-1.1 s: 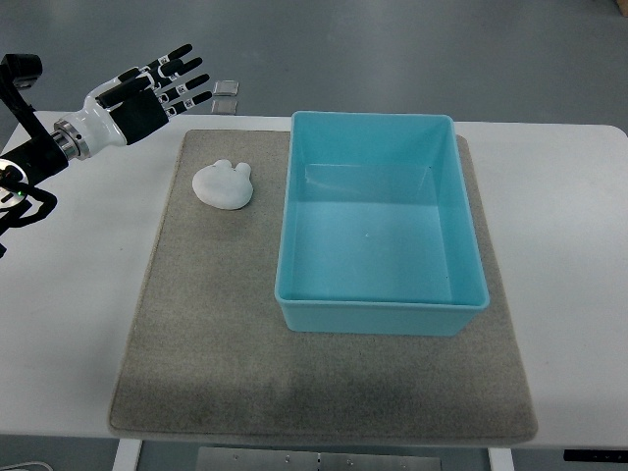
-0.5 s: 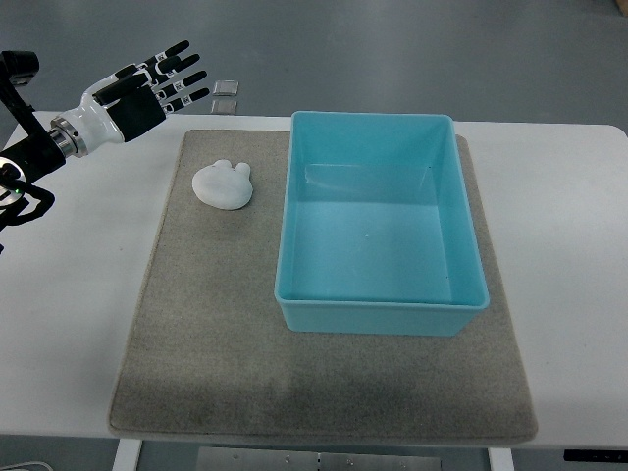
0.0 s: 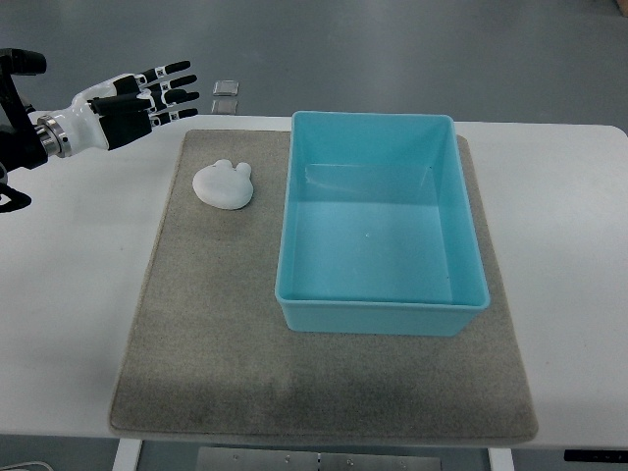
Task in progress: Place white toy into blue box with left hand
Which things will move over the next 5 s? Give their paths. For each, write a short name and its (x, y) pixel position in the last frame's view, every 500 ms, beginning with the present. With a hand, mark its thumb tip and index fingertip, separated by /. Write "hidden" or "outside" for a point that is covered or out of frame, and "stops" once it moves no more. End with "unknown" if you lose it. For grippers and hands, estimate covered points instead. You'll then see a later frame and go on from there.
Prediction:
white plush toy: (223, 185) (223, 185) (223, 185) (223, 185) (223, 185) (222, 185) (221, 187) (219, 185) (213, 156) (212, 117) (245, 116)
black and white robot hand: (185, 94)/(189, 64) (193, 135)/(204, 75) (201, 174)/(224, 100) (190, 202)/(227, 131) (207, 221)/(249, 155) (213, 214)/(250, 163) (219, 209)/(246, 171) (224, 200)/(240, 174) (219, 169)/(232, 142) (217, 132)/(232, 102) (249, 134)/(269, 103)

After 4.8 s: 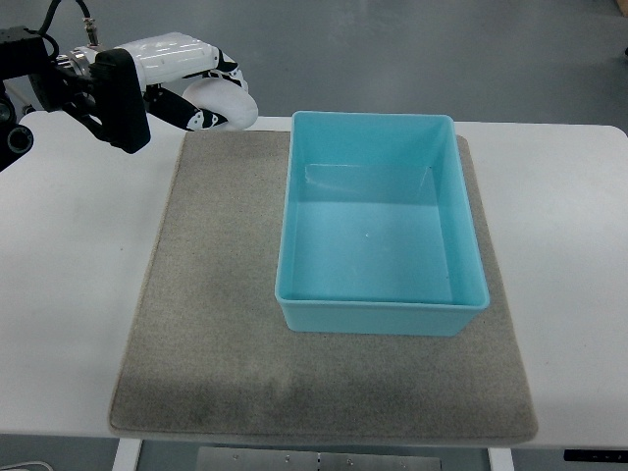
white plush toy: (222, 103) (278, 135) (324, 166) (344, 188) (351, 202) (358, 213) stops
black and white robot hand: (227, 121)/(245, 89) (280, 153)/(303, 124) (324, 184)/(350, 156) (341, 207)/(371, 181) (337, 215)/(386, 170) (316, 188)/(370, 108) (272, 127)/(296, 50) (230, 79)/(228, 13) (202, 73)/(202, 38) (186, 67)/(190, 48) (187, 73)/(194, 59)

